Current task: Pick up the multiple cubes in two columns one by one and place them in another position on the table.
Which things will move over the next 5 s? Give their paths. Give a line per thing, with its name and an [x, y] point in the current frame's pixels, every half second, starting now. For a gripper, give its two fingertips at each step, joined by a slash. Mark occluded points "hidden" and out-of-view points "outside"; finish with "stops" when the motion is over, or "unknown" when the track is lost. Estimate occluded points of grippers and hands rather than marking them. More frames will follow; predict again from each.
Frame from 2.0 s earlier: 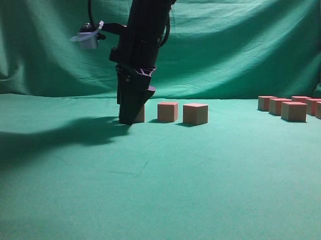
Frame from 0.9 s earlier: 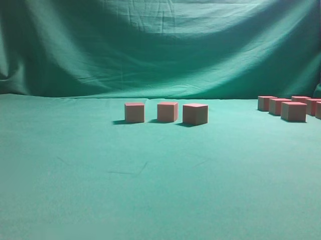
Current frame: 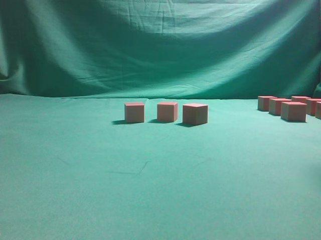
pink cube: hidden hidden hidden hidden [287, 51] [200, 24] [115, 37] [107, 92] [108, 99] [110, 108] [112, 116]
black robot gripper: outside outside outside outside [269, 52]/[301, 41] outside [99, 34]/[132, 37] [93, 94]/[121, 96] [95, 100]/[122, 102] [98, 109]/[123, 111] [100, 117]/[125, 119]

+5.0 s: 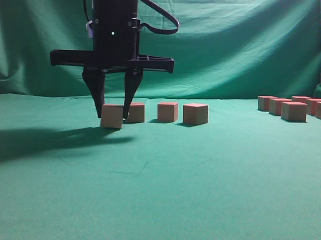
black robot gripper: [100, 118]/[125, 119] [103, 116]/[128, 117] [102, 117]/[127, 118] [102, 119]/[127, 119] [90, 120]/[139, 120] [78, 51]/[128, 54] outside outside [306, 42]/[320, 40] [292, 83]/[320, 81] [271, 108]/[308, 106]

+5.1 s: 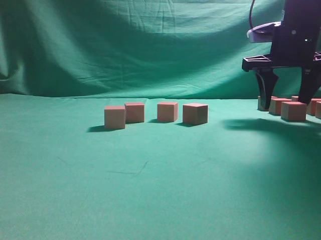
pink cube: [293, 112] [291, 111] [287, 97] [234, 22] [165, 61] [126, 94] [129, 116] [126, 117] [125, 121] [126, 123] [127, 124]
black robot gripper: [266, 109]/[302, 107] [270, 117]/[300, 111] [272, 101]/[294, 96] [216, 30]/[243, 18] [146, 70]/[171, 60] [108, 103]/[132, 93] [112, 125]/[135, 116] [110, 125]/[132, 117] [109, 129]/[132, 121] [109, 131]/[134, 122] [104, 124]/[142, 115]

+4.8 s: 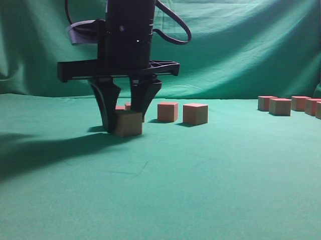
black robot gripper: [109, 133]/[138, 122] [96, 112]/[147, 104] outside outside outside outside outside outside [311, 85]/[320, 83] [307, 113]/[320, 111] [313, 98]/[320, 95]

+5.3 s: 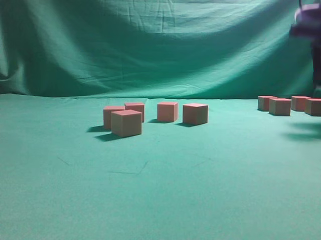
pink cube: hidden hidden hidden hidden [157, 39] [152, 106] [156, 120] [154, 122] [154, 127] stops
black robot gripper: [318, 88]/[320, 84] outside outside outside [140, 48]/[168, 39] [137, 116]/[161, 105] [142, 131]/[164, 119] [142, 133]/[162, 121] [142, 139]/[162, 125] stops

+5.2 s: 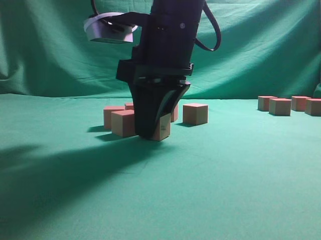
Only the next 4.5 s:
black robot gripper: [144, 138]/[164, 125] [144, 138]/[163, 125] [136, 143]/[169, 127] [139, 91]/[172, 81] outside outside outside [277, 65]/[316, 68] [267, 96]/[303, 96] [270, 109]/[292, 108]

